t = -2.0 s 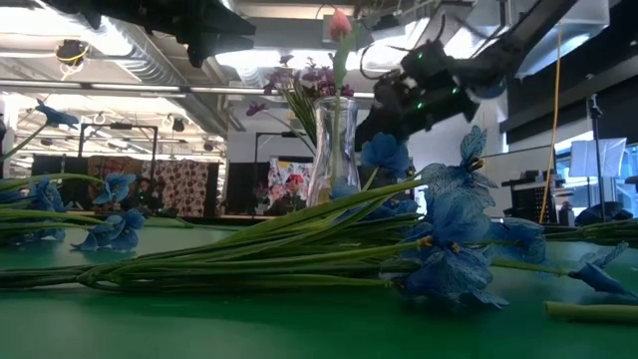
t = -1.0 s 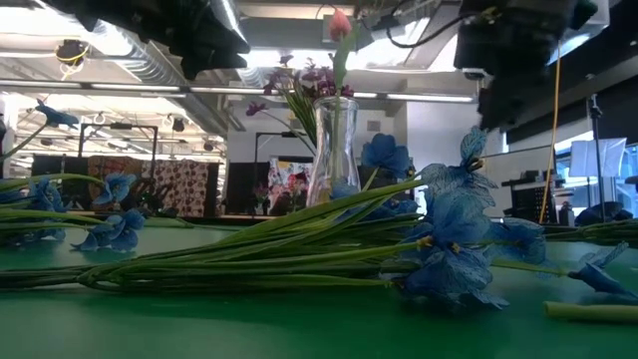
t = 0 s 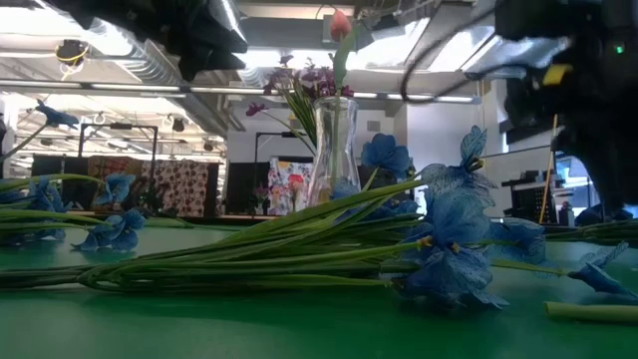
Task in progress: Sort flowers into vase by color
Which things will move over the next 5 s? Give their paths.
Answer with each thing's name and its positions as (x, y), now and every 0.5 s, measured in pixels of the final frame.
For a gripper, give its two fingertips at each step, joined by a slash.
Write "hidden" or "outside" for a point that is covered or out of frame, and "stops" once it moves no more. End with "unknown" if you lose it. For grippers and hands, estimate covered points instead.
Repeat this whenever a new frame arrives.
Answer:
purple flower bunch: (606, 233) (606, 238) (606, 239) (569, 178) (522, 102) (482, 58) (445, 36) (423, 23) (422, 24) (420, 26) (415, 25)
robot's left gripper: (245, 65)/(245, 52) (242, 73)/(243, 58) (242, 72)/(244, 58) (247, 40)/(248, 24) outside outside (310, 23)/(315, 5) (317, 27)/(319, 6) (313, 34)/(317, 16) (314, 33)/(316, 18) (317, 25)/(317, 22)
robot's right gripper: (634, 202)/(614, 207) outside outside (555, 179)/(555, 179) (476, 82)/(476, 82) (428, 55)/(428, 55) (395, 30)/(395, 30) (389, 27)/(389, 27) stops

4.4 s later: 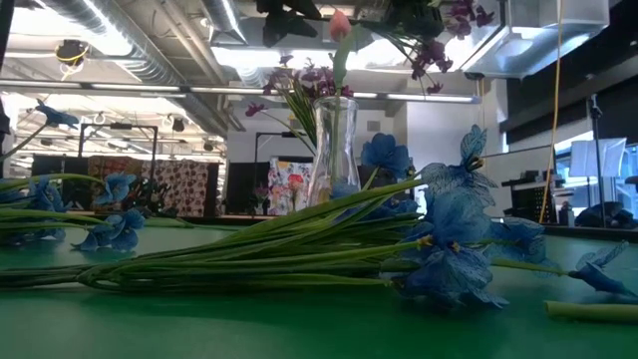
purple flower bunch: (421, 26) (416, 25) (411, 25) (406, 22) (395, 9) hidden hidden hidden hidden hidden hidden
robot's left gripper: (314, 33)/(316, 18) (316, 28)/(317, 20) (317, 25)/(317, 25) (308, 25)/(308, 24) outside outside outside outside outside stops
robot's right gripper: (387, 30)/(387, 30) (387, 30)/(386, 30) (387, 32)/(387, 28) outside outside outside outside outside outside outside outside

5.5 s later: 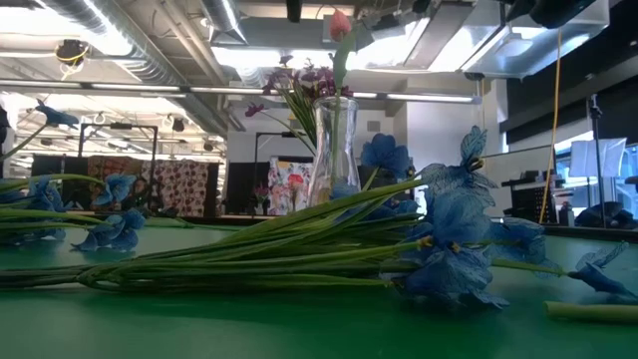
purple flower bunch: hidden (421, 2) (399, 15) (387, 24) (390, 40) (382, 54) (364, 69) (359, 83) (362, 90) (366, 93) (371, 97)
robot's left gripper: outside outside outside (238, 1)/outside (232, 21)/(234, 17) (233, 38)/(236, 34) (233, 44)/(236, 39) stops
robot's right gripper: outside outside (385, 45)/(385, 45) (365, 78)/(366, 78) (370, 99)/(370, 100) (360, 97)/(361, 97) (341, 118)/(341, 118) (342, 137)/(342, 137) (342, 140)/(343, 140) (340, 138)/(345, 142) (344, 122)/(351, 127)

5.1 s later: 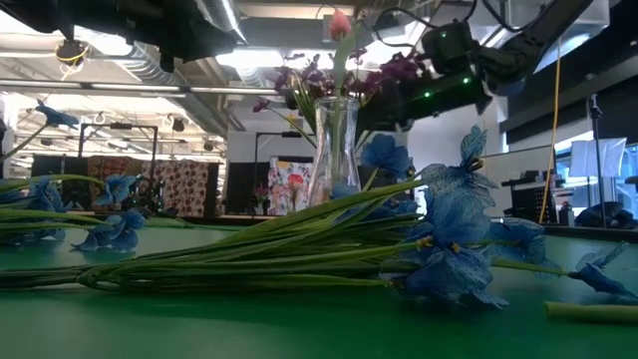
robot's left gripper: (233, 48)/(236, 44) (233, 48)/(236, 44) (233, 48)/(236, 44) (235, 45)/(237, 39) (238, 37)/(239, 30) (235, 25)/(237, 18) (207, 94)/(212, 89) (202, 157)/(219, 150) (185, 189)/(205, 181) (164, 203)/(185, 198) (176, 227)/(197, 221)
robot's right gripper: (347, 119)/(355, 125) (363, 111)/(372, 119) (389, 92)/(396, 102) (426, 32)/(420, 56) outside outside outside outside outside outside outside

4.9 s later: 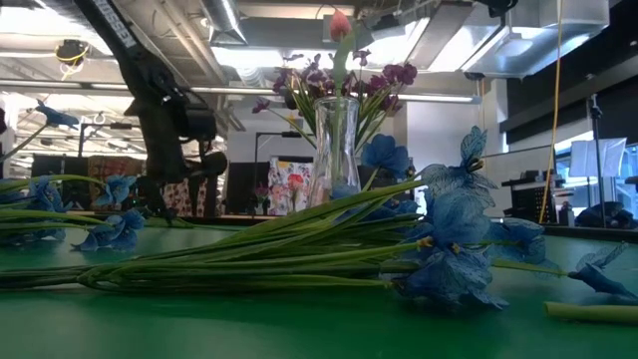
flower stem with green leaves: (164, 222) (164, 222) (164, 222) (164, 222) (166, 220) (170, 219) (185, 207) (201, 139) (228, 57) (279, 9) (322, 3)
robot's left gripper: (173, 226)/(195, 220) (167, 220)/(187, 218) (188, 216)/(200, 214) (184, 217)/(197, 215) (182, 233)/(195, 231) (192, 225)/(197, 225) (210, 220)/(210, 220) (218, 150)/(218, 150) (226, 57)/(226, 57) outside outside

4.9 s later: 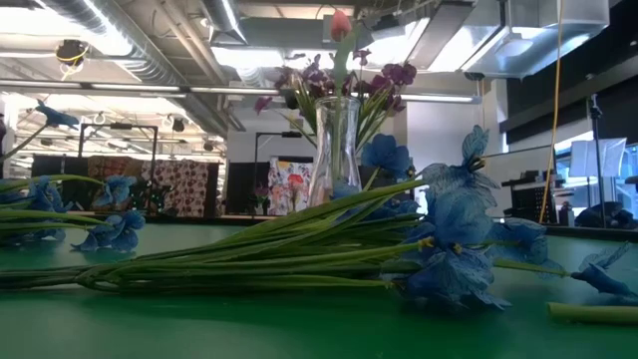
flower stem with green leaves: (319, 3) (333, 5) (342, 7) (344, 8) (345, 7) hidden hidden (431, 16) (435, 27) (427, 45) (400, 57)
robot's left gripper: outside outside outside outside outside outside outside outside outside (241, 12)/(241, 12) (242, 9)/(242, 8)
robot's right gripper: outside outside outside outside outside outside outside outside (429, 21)/(429, 21) (422, 75)/(422, 75) (387, 86)/(387, 86)

